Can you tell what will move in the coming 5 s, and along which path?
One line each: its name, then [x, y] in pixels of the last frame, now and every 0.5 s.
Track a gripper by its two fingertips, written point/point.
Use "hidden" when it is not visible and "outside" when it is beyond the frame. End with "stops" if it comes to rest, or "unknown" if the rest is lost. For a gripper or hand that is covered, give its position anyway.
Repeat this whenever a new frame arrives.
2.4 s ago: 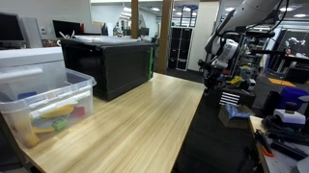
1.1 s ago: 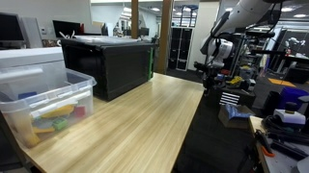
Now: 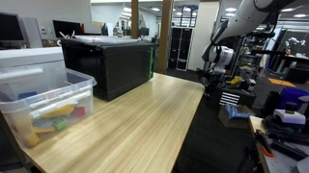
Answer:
robot gripper: [207, 98]/[209, 99] [208, 102]/[210, 103] [209, 104]/[211, 105] [209, 105]/[211, 106] [211, 104]/[212, 105] [213, 103]/[214, 103] [215, 102]/[216, 103] [215, 102]/[217, 103] stops

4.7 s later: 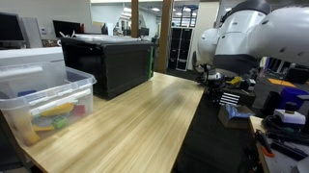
wooden standing desk: [128, 119] [128, 116] [128, 114] [128, 114] [128, 114] [128, 114] [128, 114] [128, 113] [128, 111] stops
black storage crate: [108, 65] [108, 60] [108, 59] [108, 59] [108, 59] [108, 59] [108, 59] [108, 58] [107, 53] stops
clear plastic bin of toy blocks: [42, 100] [42, 94] [42, 92] [42, 92] [42, 92] [42, 92] [42, 92] [42, 90] [41, 83] stops
robot gripper: [215, 102]/[217, 102] [215, 98]/[217, 99] [215, 98]/[217, 98] [214, 96]/[216, 97] [214, 96]/[216, 97] [215, 98]/[217, 98] [215, 98]/[217, 98] [215, 97]/[217, 97] [216, 94]/[218, 94] stops

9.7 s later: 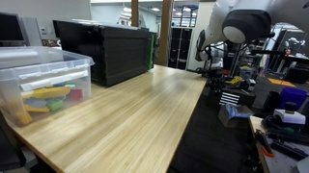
wooden standing desk: [128, 110] [128, 110] [128, 109] [128, 106] [128, 103] [128, 102] [128, 104] [128, 106] stops
black storage crate: [107, 52] [107, 52] [107, 51] [107, 47] [106, 43] [106, 41] [107, 44] [107, 48] stops
clear plastic bin of toy blocks: [41, 82] [41, 82] [40, 80] [40, 75] [39, 69] [39, 67] [39, 71] [40, 76] [41, 79] stops
robot gripper: [216, 92]/[218, 93] [216, 93]/[218, 93] [217, 91]/[218, 92] [217, 89]/[219, 90] [218, 86]/[219, 87] [218, 85]/[220, 85] [217, 86]/[219, 86] [217, 85]/[218, 86] [216, 82]/[218, 82] [219, 77]/[221, 77] [223, 74]/[225, 74]

